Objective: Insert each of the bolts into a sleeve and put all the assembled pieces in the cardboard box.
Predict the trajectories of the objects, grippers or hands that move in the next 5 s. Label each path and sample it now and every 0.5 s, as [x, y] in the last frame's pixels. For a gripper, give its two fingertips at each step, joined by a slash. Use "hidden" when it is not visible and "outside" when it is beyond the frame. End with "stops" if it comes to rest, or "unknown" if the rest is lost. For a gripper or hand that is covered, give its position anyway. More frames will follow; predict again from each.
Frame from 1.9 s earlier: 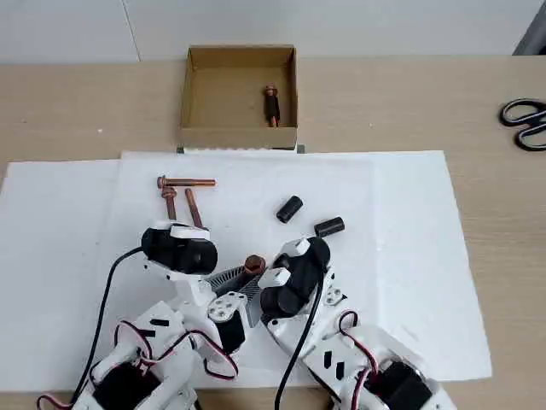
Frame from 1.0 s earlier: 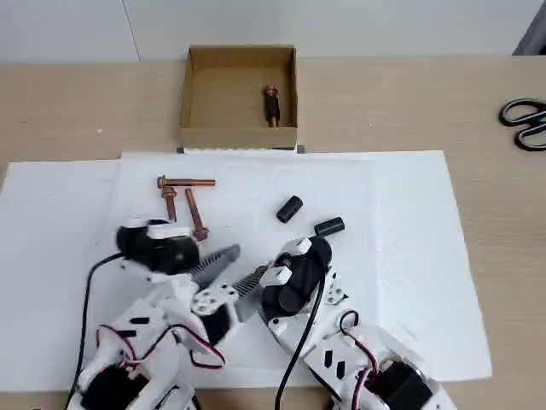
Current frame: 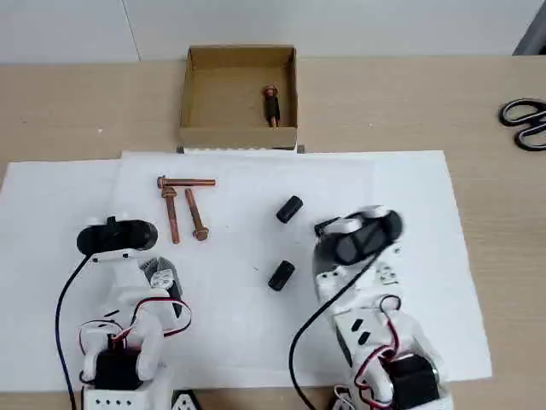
copper bolt: hidden hidden [293, 73] [291, 81] [288, 93] [285, 106] hidden [284, 108] stops
assembled bolt and sleeve: [271, 106] [271, 106] [271, 106] [266, 106] [258, 105] [249, 104] stops
right gripper: [323, 242]/[340, 236] [307, 173]/[324, 168] [290, 105]/[308, 101] [282, 86]/[301, 81] [279, 99]/[301, 94] [276, 113]/[301, 108] [270, 138]/[299, 134] [266, 174]/[299, 182] [278, 200]/[305, 205] [280, 210]/[305, 214] [280, 211]/[305, 214]

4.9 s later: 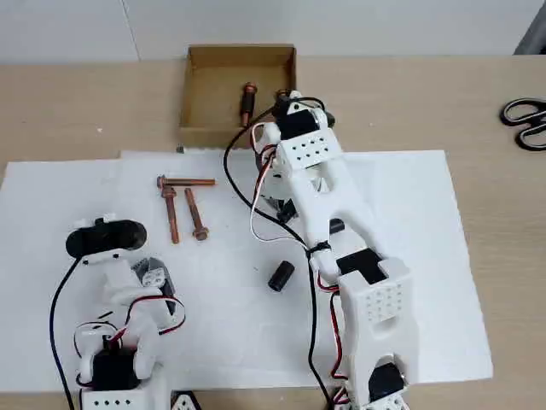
black sleeve: [289, 209] [289, 209] [289, 209] [291, 210] [291, 210] [292, 209] [314, 190] [363, 220] hidden hidden hidden
left gripper: [147, 259]/[153, 259] [147, 259]/[153, 259] [147, 259]/[153, 259] [147, 259]/[153, 259] [147, 259]/[153, 259] [147, 259]/[153, 259] [146, 258]/[152, 258] [135, 241]/[142, 241] [136, 206]/[148, 206] [139, 195]/[156, 193] [143, 200]/[166, 195]
right gripper: [280, 211]/[305, 214] [279, 211]/[305, 214] [278, 203]/[304, 211] [273, 207]/[303, 214] [273, 210]/[303, 215] [282, 206]/[299, 215] [306, 185]/[321, 196] [353, 213]/[369, 226] [384, 265]/[399, 276] [397, 288]/[411, 298] [399, 291]/[413, 301]

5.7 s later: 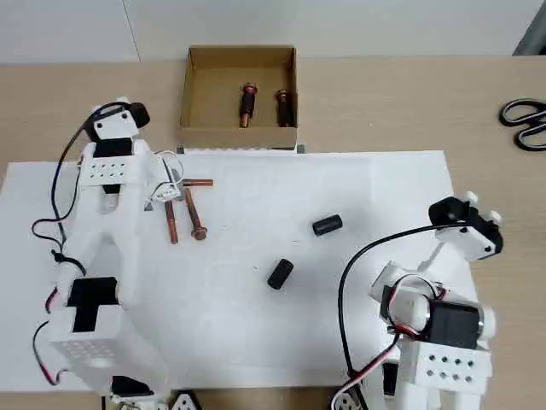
copper bolt: [170, 214] [167, 215] [165, 214] [182, 173] [211, 107] [211, 138] [211, 170] [221, 196] [238, 209] [243, 221] [250, 244]
black sleeve: hidden hidden hidden hidden [361, 264] hidden hidden hidden [267, 256] [259, 260] hidden
left gripper: [148, 208]/[180, 198] [153, 210]/[176, 204] [154, 210]/[170, 206] [173, 167]/[190, 165] [204, 96]/[224, 97] [200, 128]/[220, 127] [197, 160]/[216, 157] [205, 187]/[225, 183] [223, 199]/[242, 196] [228, 210]/[247, 208] [235, 232]/[254, 233]
right gripper: [401, 296]/[415, 306] [401, 296]/[415, 306] [403, 292]/[418, 302] [383, 281]/[401, 285] [346, 266]/[370, 261] [319, 261]/[340, 254] [292, 257]/[311, 246] [271, 256]/[288, 243] [260, 262]/[277, 249] [253, 267]/[270, 254] [251, 270]/[268, 257]

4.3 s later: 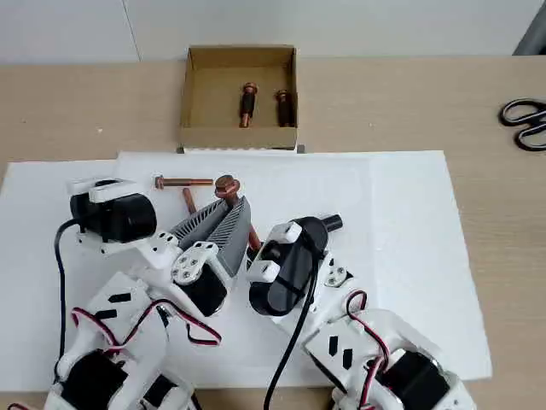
copper bolt: [240, 212] [247, 235] [255, 253] [267, 250] [279, 247] [328, 220] hidden [317, 114] [298, 82] [273, 95] hidden
black sleeve: [259, 260] hidden hidden hidden hidden hidden hidden [317, 114] [298, 82] hidden hidden
left gripper: [225, 201]/[245, 198] [232, 223]/[251, 223] [231, 238]/[249, 240] [196, 226]/[209, 227] [160, 213]/[169, 214] [154, 229]/[161, 229] [158, 234]/[165, 234] stops
right gripper: [253, 266]/[270, 253] [252, 268]/[269, 256] [253, 269]/[270, 257] [262, 262]/[280, 250] [272, 255]/[289, 243] [320, 226]/[339, 218] [331, 220]/[350, 212] [313, 148]/[333, 142] [288, 85]/[307, 81] [265, 101]/[282, 97] [259, 109]/[279, 104]

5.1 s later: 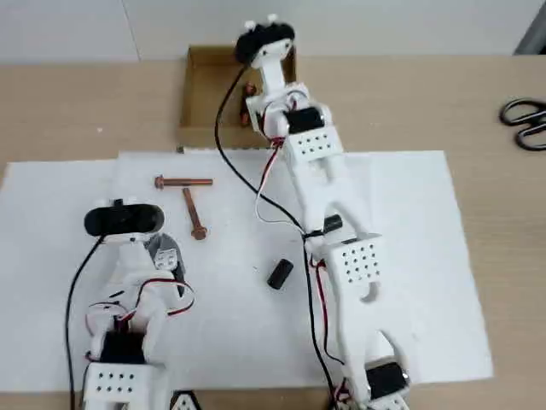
right gripper: [258, 110]/[280, 105] [264, 117]/[288, 111] [268, 170]/[292, 168] [272, 223]/[296, 226] [275, 265]/[298, 272] [274, 264]/[297, 271] [272, 263]/[294, 272] [267, 268]/[290, 277] [264, 273]/[287, 280] stops

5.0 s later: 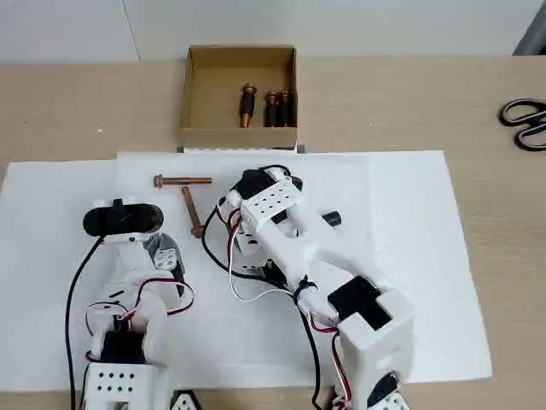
black sleeve: [276, 271] [276, 269] [275, 259] [276, 257] [270, 246] hidden hidden hidden [353, 239] hidden hidden
left gripper: [158, 234]/[165, 234] [158, 234]/[165, 234] [158, 234]/[165, 234] [158, 234]/[165, 234] [158, 234]/[165, 234] [158, 234]/[165, 234] [157, 207]/[165, 207] [157, 181]/[166, 181] [164, 171]/[174, 171] [172, 180]/[182, 186] [166, 179]/[176, 195]
right gripper: [265, 272]/[286, 278] [265, 268]/[284, 275] [264, 259]/[283, 264] [265, 256]/[285, 262] [259, 246]/[279, 251] [279, 202]/[297, 206] [303, 217]/[322, 217] [328, 231]/[347, 229] [351, 238]/[371, 234] [368, 241]/[387, 237] [372, 248]/[392, 244]

